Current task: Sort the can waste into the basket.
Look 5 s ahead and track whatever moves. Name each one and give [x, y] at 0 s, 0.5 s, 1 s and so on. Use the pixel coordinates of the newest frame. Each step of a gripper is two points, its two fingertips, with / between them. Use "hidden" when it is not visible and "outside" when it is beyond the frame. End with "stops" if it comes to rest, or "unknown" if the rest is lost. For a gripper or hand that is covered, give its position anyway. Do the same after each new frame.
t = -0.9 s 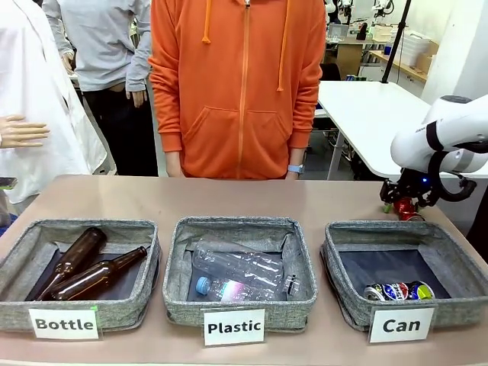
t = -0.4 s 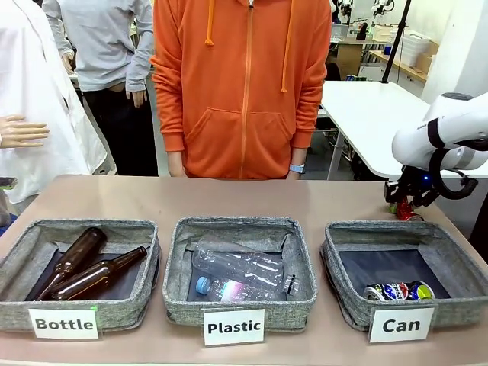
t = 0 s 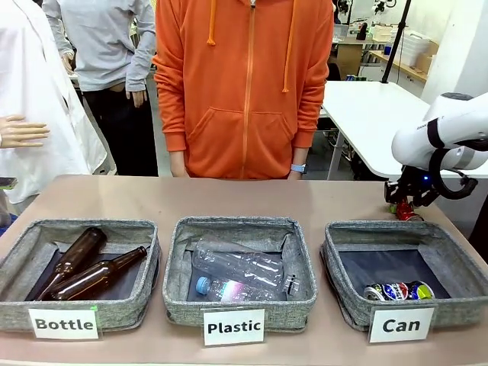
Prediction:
crushed red can: [407, 211] [413, 198] [440, 195] [461, 225] [455, 251] [438, 265] [425, 266] [421, 275] [420, 282] stops
robot's right gripper: [406, 214]/[393, 212] [407, 202]/[394, 201] [426, 184]/[413, 185] [442, 230]/[441, 241] [444, 243]/[449, 256] [428, 221]/[436, 246] [423, 216]/[431, 241] [426, 220]/[419, 235] [422, 241]/[405, 222] [444, 199]/[460, 150] [440, 202]/[453, 154]

